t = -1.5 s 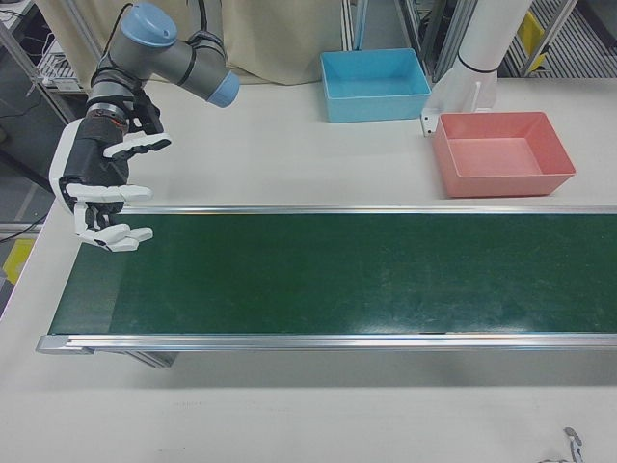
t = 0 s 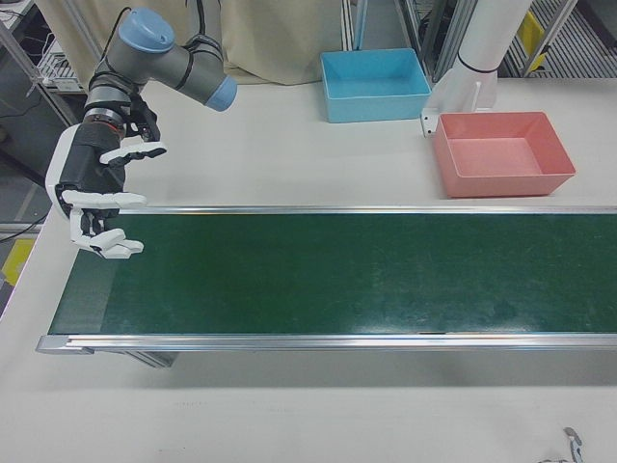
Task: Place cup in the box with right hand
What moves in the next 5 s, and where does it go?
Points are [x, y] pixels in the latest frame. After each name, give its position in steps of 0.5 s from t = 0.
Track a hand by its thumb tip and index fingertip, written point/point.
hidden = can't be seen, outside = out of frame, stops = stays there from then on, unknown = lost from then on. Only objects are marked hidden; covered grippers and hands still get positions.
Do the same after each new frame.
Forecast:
five-fingered robot hand: [166, 149]/[146, 201] [156, 157]/[135, 209] [159, 155]/[138, 207] [162, 152]/[141, 205] [161, 154]/[140, 206] [157, 158]/[136, 208] [154, 161]/[132, 210] [153, 160]/[131, 213] stops

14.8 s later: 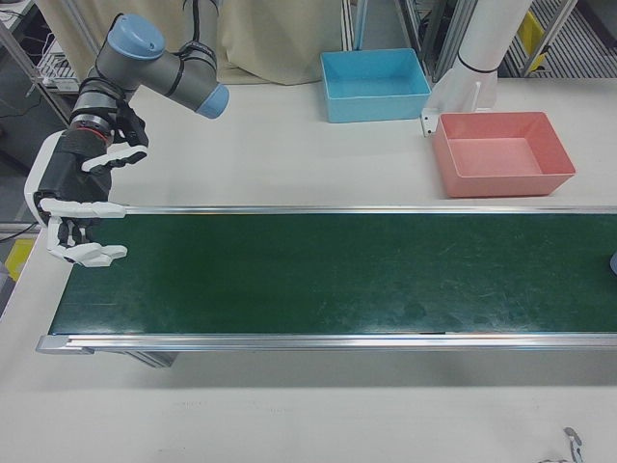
blue plastic cup: [615, 263] [614, 263] [613, 262] [612, 261] [611, 260] [609, 259] [608, 259] [606, 258] [605, 257] stops

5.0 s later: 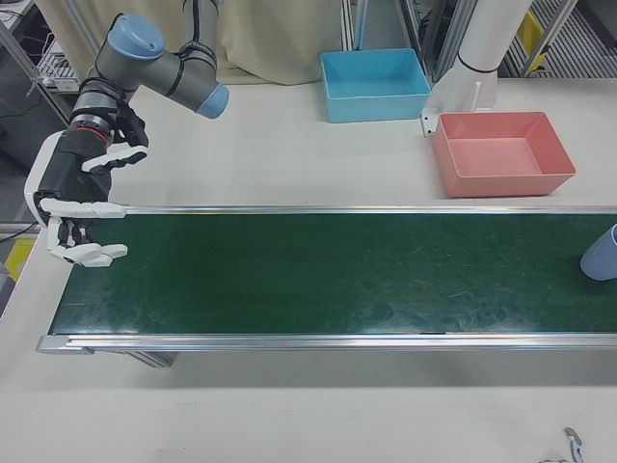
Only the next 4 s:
blue plastic cup: [603, 255] [601, 254] [600, 253] [599, 252] [598, 252] [596, 251] [595, 251] stops

